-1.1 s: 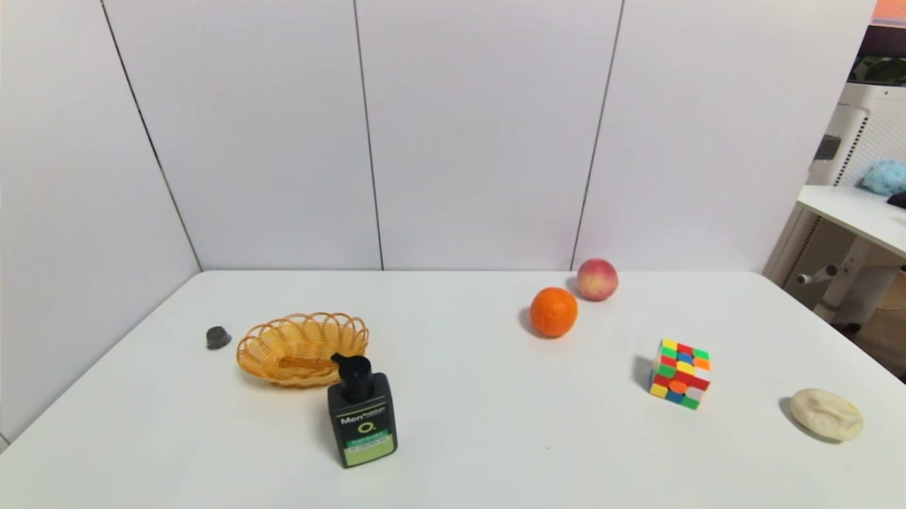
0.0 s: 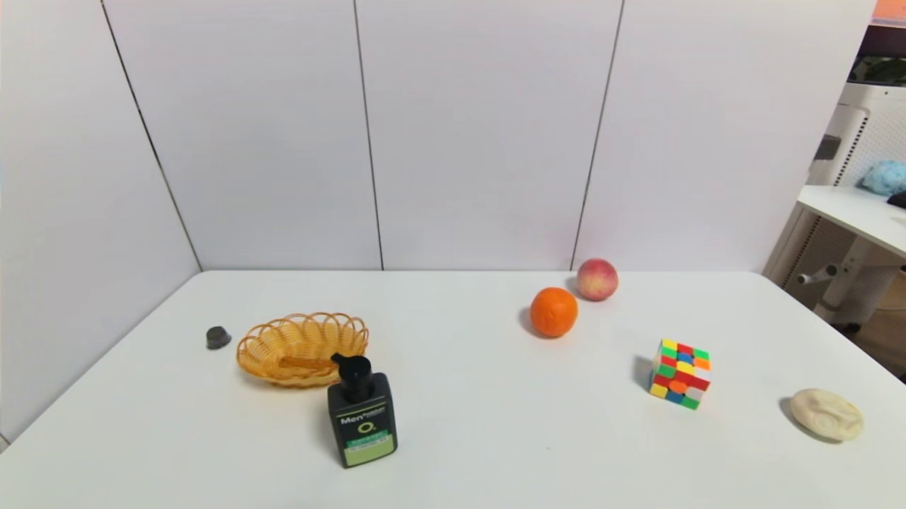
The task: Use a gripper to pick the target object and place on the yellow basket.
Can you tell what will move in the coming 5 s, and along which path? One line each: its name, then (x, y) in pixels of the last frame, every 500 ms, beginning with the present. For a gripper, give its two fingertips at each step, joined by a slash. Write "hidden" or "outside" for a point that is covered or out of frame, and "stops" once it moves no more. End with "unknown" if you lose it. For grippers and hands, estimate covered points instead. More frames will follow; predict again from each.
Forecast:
black pump bottle with green label: (362, 414) (362, 414) (362, 414) (362, 414) (362, 414) (362, 414) (362, 414) (329, 345) (296, 275) (290, 293) (287, 324)
robot's left gripper: outside outside/(45, 396) (210, 185)/(281, 228) (359, 305)/(390, 392) (354, 341)/(373, 421) (360, 356)/(379, 432) (366, 381)/(377, 427) (366, 353)/(373, 379) (302, 252)/(316, 271) (279, 270)/(293, 285) (287, 311)/(299, 325)

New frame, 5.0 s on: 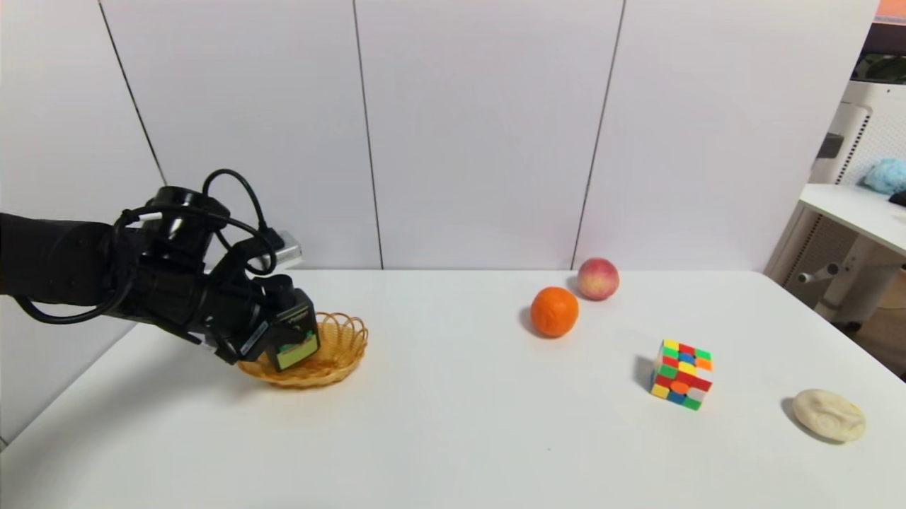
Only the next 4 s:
robot's left gripper: (287, 311)/(299, 325) (291, 303)/(314, 334) (227, 199)/(273, 237) outside/(87, 256) outside/(63, 507) outside outside stops

